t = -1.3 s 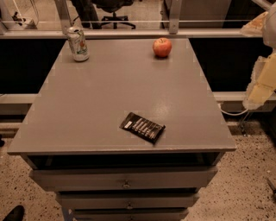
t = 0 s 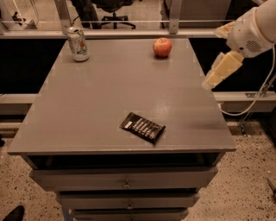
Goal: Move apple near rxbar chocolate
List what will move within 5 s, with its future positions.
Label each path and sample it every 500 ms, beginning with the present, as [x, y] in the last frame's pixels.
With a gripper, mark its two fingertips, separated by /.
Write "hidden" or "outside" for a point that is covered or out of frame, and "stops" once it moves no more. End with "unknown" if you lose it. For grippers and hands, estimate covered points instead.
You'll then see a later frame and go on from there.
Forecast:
red apple: [162, 47] [162, 47] [162, 47] [162, 47] [162, 47] [163, 47] [164, 46] [167, 44] [170, 50] [174, 64] [176, 79]
robot gripper with yellow fingers: [205, 86]/[215, 32] [187, 74]/[203, 31] [172, 64]/[191, 30] [161, 59]/[183, 29] [153, 55]/[177, 30] [154, 50]/[166, 37] [156, 48]/[163, 38] [160, 47]/[166, 35] [166, 54]/[169, 38] [173, 70]/[169, 51] [178, 87]/[169, 65]

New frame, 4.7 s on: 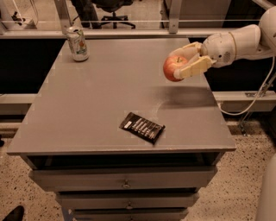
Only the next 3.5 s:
red apple: [176, 68] [174, 83] [166, 97] [163, 103] [161, 105] stops
robot gripper with yellow fingers: [176, 75]/[169, 56] [176, 92]/[166, 70] [169, 107]/[157, 83] [165, 115]/[153, 90] [163, 117]/[152, 91] [167, 119]/[153, 88] [180, 126]/[157, 76] [201, 109]/[186, 59]

